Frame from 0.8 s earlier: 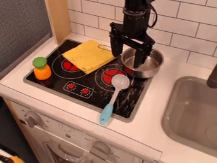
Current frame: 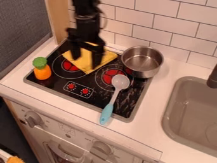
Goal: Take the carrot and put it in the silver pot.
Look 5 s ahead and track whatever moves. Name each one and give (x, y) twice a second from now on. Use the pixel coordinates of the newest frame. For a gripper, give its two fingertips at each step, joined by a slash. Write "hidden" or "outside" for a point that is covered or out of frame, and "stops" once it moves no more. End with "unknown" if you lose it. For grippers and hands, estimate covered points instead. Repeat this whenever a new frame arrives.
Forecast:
orange toy carrot with green top: (42, 69) (40, 69) (32, 69) (29, 69) (29, 69) (29, 69) (37, 67) (56, 64) (75, 60) (131, 51) (139, 57)
black robot gripper: (75, 59)/(95, 68) (41, 60)/(58, 69) (33, 57)/(51, 66) (21, 52)/(39, 60) (13, 55)/(31, 63) (13, 62)/(32, 70) (25, 66)/(43, 73) (46, 61)/(61, 68) (66, 56)/(80, 63) (122, 48)/(135, 54) (131, 54)/(144, 60)

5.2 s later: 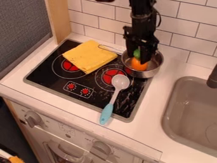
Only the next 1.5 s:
black robot gripper: (131, 58)/(143, 64) (129, 58)/(148, 68) (120, 52)/(141, 63) (114, 51)/(136, 62)

